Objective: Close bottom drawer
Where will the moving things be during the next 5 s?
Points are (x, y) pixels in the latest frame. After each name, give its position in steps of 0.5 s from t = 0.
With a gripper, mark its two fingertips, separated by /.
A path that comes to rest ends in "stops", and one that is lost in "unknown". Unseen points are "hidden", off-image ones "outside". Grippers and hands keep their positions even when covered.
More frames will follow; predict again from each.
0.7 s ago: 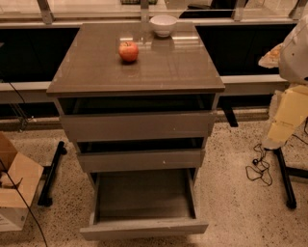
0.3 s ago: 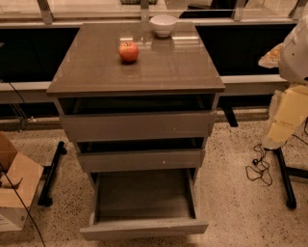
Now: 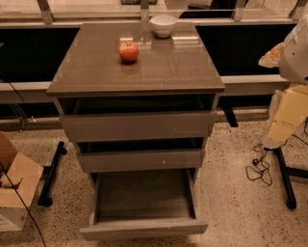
robot gripper with yellow fingers: (260, 63)/(268, 146) (244, 105)/(249, 147) (226, 145)/(228, 152) (206, 166)/(208, 172) (198, 176)/(201, 182) (194, 185)/(196, 190) (185, 201)/(187, 206) (179, 210)/(181, 214) (176, 216)/(178, 220) (176, 220)/(178, 224) (179, 223)/(181, 227)

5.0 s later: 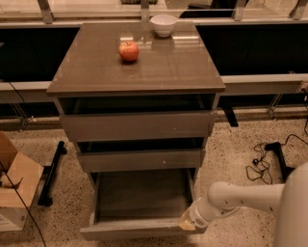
grey wooden drawer: (144, 206) (144, 206) (144, 206) (144, 205) (144, 203) (144, 201) (143, 195) (143, 192) (143, 187) (143, 183) (143, 181)
robot gripper with yellow fingers: (179, 223)/(181, 227) (180, 226)/(183, 230) (182, 228)/(186, 233) (182, 229)/(186, 234) (182, 230)/(186, 235) (179, 226)/(183, 231) (177, 221)/(180, 227) (171, 209)/(175, 214) (169, 202)/(172, 207) (168, 198)/(171, 202) (166, 192)/(169, 196)

